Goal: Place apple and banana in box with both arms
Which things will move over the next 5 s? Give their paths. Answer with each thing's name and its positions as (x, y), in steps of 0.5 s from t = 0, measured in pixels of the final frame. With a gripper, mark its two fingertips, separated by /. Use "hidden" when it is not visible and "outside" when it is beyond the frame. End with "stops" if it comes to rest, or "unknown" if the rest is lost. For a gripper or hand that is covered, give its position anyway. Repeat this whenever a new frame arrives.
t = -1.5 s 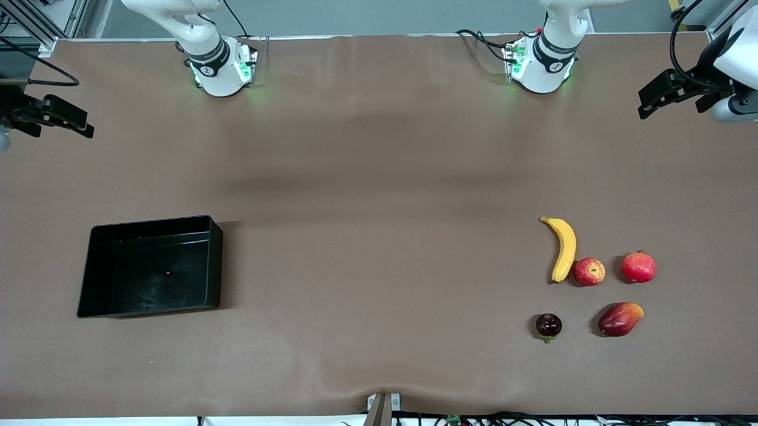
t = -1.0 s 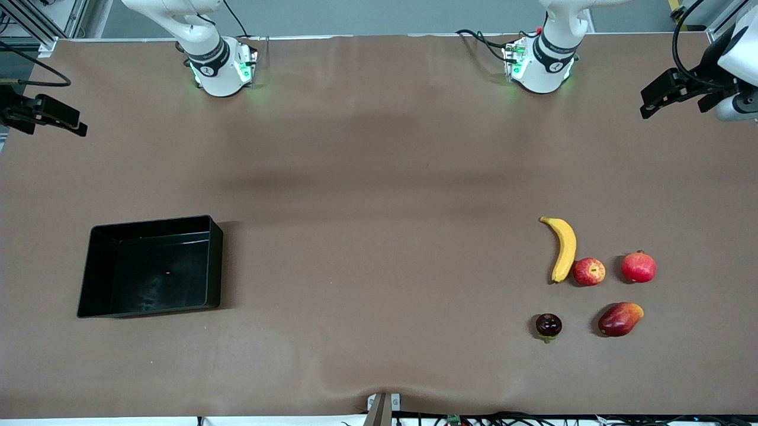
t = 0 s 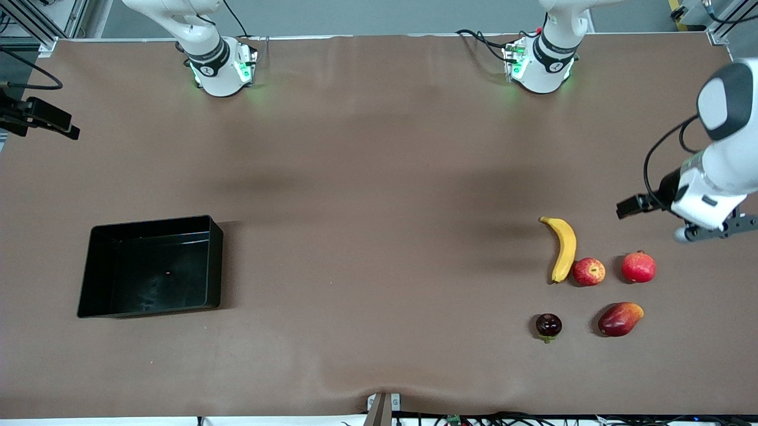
black box: (152, 266) (152, 266) (152, 266) (152, 266) (152, 266) (152, 266) (152, 266) (152, 266) (156, 265) (163, 262) (203, 259)
red apple: (589, 272) (589, 272) (589, 272) (589, 272) (589, 272) (588, 272) (591, 272) (602, 271) (601, 266) (593, 257) (590, 250)
robot's left gripper: (620, 215)/(660, 207) (609, 246)/(636, 226) (601, 268)/(617, 242) (585, 282)/(602, 256) (583, 283)/(599, 259) (581, 282)/(595, 263) (583, 281)/(598, 261) (593, 279)/(611, 258) (599, 284)/(620, 265) (582, 268)/(607, 250) (576, 256)/(603, 238)
robot's right gripper: (28, 131)/(76, 135) (40, 167)/(85, 170) (39, 182)/(83, 185) (42, 204)/(85, 206) (49, 235)/(87, 237) (63, 251)/(97, 252) (84, 261)/(116, 259) (88, 268)/(120, 262) (98, 266)/(107, 265) (103, 266)/(104, 266) (141, 259)/(142, 259)

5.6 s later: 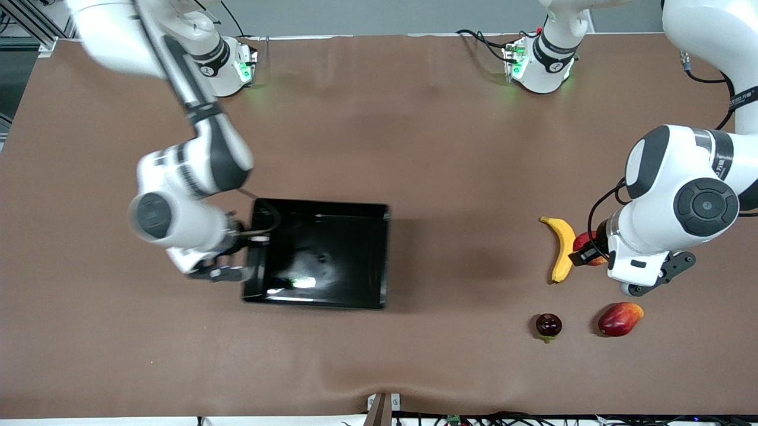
black box: (317, 253) (383, 237) (420, 219) (426, 210) stops
red apple: (591, 248) (592, 248) (593, 248) (595, 246) (566, 226) hidden hidden hidden hidden hidden (455, 202)
robot's left gripper: (577, 256)/(605, 239) (579, 256)/(606, 239) (579, 256)/(606, 238) (583, 256)/(610, 239) (564, 235)/(592, 217) (481, 205)/(507, 186) (448, 207)/(469, 191) (450, 212)/(471, 197) (447, 210)/(467, 196) (444, 213)/(467, 197) (453, 223)/(481, 202)
robot's right gripper: (252, 244)/(253, 244) (330, 226)/(331, 226) (366, 204)/(367, 204) (367, 199)/(374, 200) (329, 190)/(361, 193) (253, 213)/(289, 212) (193, 211)/(231, 208) (172, 210)/(212, 205) (118, 190)/(161, 185) (76, 163)/(122, 157) (64, 141)/(111, 135)

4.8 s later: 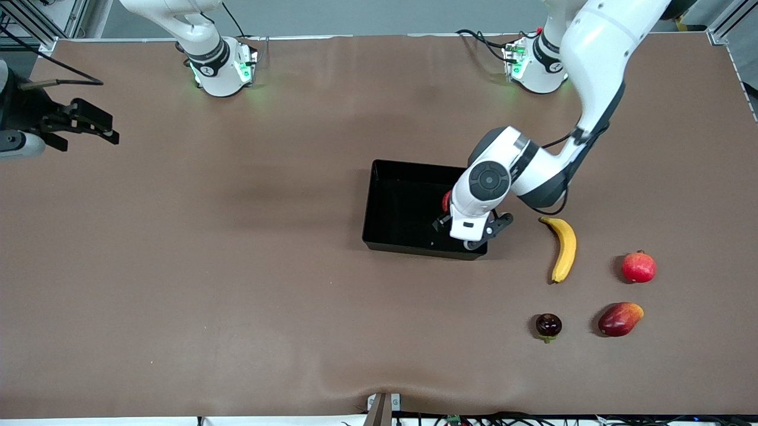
robot's left gripper: (443, 223)/(468, 204) (479, 223)/(511, 203) (564, 228)/(602, 211) (618, 213)/(664, 200) (653, 178)/(707, 170) (662, 146)/(715, 141) (657, 132)/(711, 128) stops
robot's right gripper: (68, 147)/(116, 140) (59, 136)/(106, 131) (51, 136)/(98, 131) (48, 135)/(95, 131) (32, 137)/(81, 134) (14, 136)/(65, 135) (13, 138)/(63, 137) (16, 140)/(67, 139) (15, 140)/(66, 138) (7, 141)/(59, 140) outside/(34, 139)

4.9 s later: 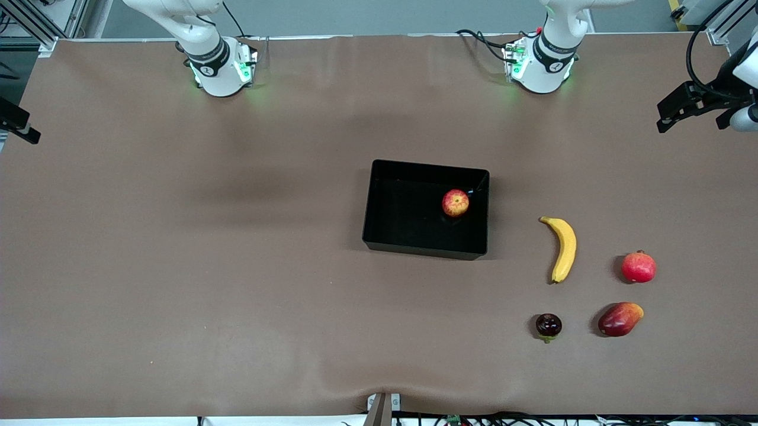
yellow banana: (563, 247) (563, 247) (563, 247) (563, 247) (563, 247) (563, 247) (563, 247) (563, 247) (561, 248) (560, 243) (542, 227)
robot's left gripper: (660, 129)/(715, 126) (658, 128)/(712, 125) (650, 127)/(703, 124) (650, 127)/(703, 124) (635, 149)/(685, 146) (593, 207)/(634, 206) (564, 241)/(598, 240) (552, 249)/(583, 248) (555, 248)/(574, 247) (558, 244)/(571, 244) (546, 225)/(561, 224)
robot's right gripper: outside/(37, 139) outside/(10, 139) outside outside outside outside outside/(10, 136) outside outside/(10, 101) (12, 122)/(69, 115) (46, 152)/(103, 145)

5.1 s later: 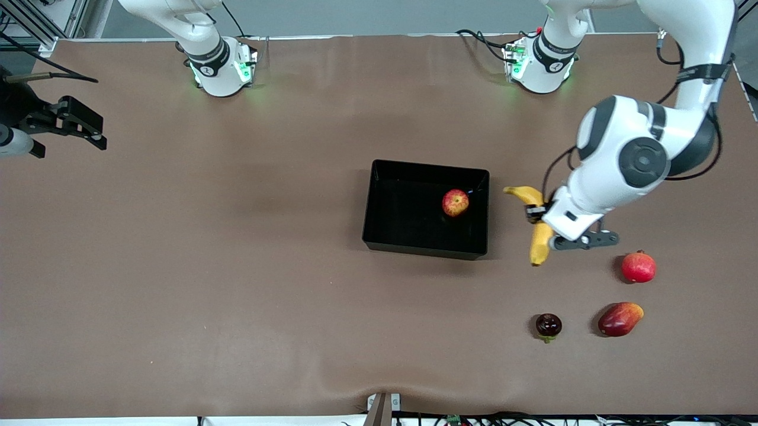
yellow banana: (535, 221) (465, 205) (430, 196) (411, 193) (408, 201) (407, 211) stops
robot's left gripper: (533, 220)/(548, 219) (463, 202)/(477, 197) (423, 192)/(436, 186) (408, 187)/(420, 181) (408, 204)/(420, 199) (406, 213)/(417, 208) (404, 216)/(420, 210) (410, 231)/(440, 218) (479, 238)/(516, 226) (560, 220)/(604, 209) (614, 185)/(665, 174)
robot's right gripper: (46, 152)/(103, 145) (20, 154)/(78, 150) (47, 173)/(99, 169) (86, 144)/(131, 138) (49, 149)/(93, 145) (20, 163)/(71, 157) (19, 163)/(71, 157) (28, 159)/(78, 153) (36, 153)/(82, 148) stops

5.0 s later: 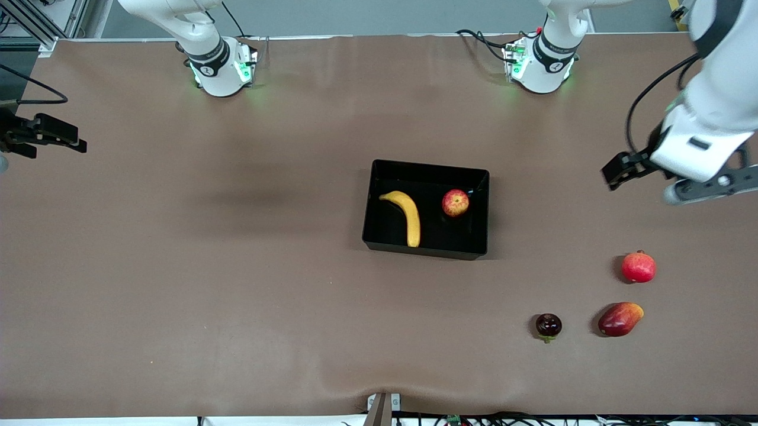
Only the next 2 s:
robot's left gripper: (613, 185)/(664, 175) (639, 157)/(694, 149) (654, 132)/(709, 128) (649, 122)/(703, 119) (646, 118)/(700, 115)

